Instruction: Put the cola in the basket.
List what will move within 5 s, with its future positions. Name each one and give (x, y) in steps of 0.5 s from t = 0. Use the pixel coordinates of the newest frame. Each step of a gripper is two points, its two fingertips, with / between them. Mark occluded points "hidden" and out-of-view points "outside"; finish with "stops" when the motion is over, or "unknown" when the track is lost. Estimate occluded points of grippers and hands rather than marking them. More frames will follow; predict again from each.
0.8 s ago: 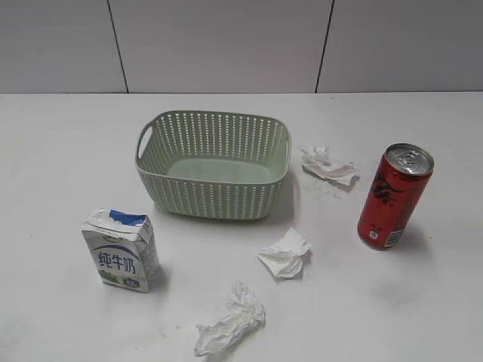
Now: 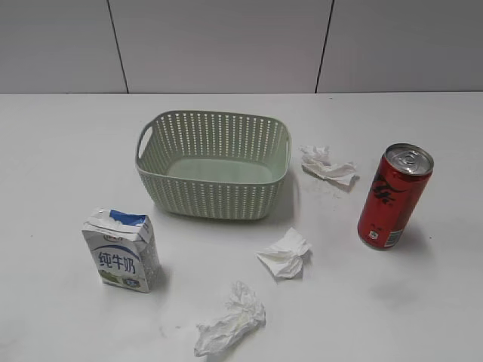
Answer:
red cola can: (395, 197) (395, 197) (395, 197) (395, 197) (395, 197) (395, 197) (378, 128) (333, 65) (232, 116) (213, 152) (208, 154)
robot's right gripper: outside outside outside (397, 172)/(443, 162) (379, 174)/(424, 166) (376, 200)/(415, 192) (375, 168)/(414, 161) (310, 40)/(349, 32) (201, 126)/(232, 111) (199, 163)/(227, 146) (168, 109)/(207, 91)

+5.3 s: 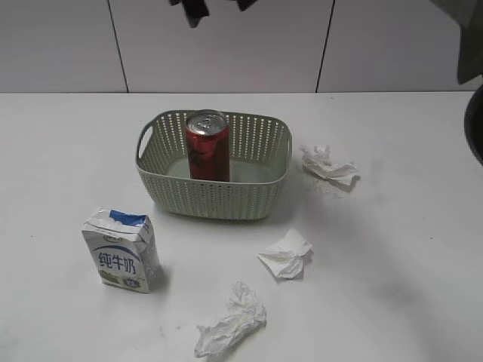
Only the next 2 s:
robot's right gripper: (190, 25)/(233, 12) outside outside outside outside

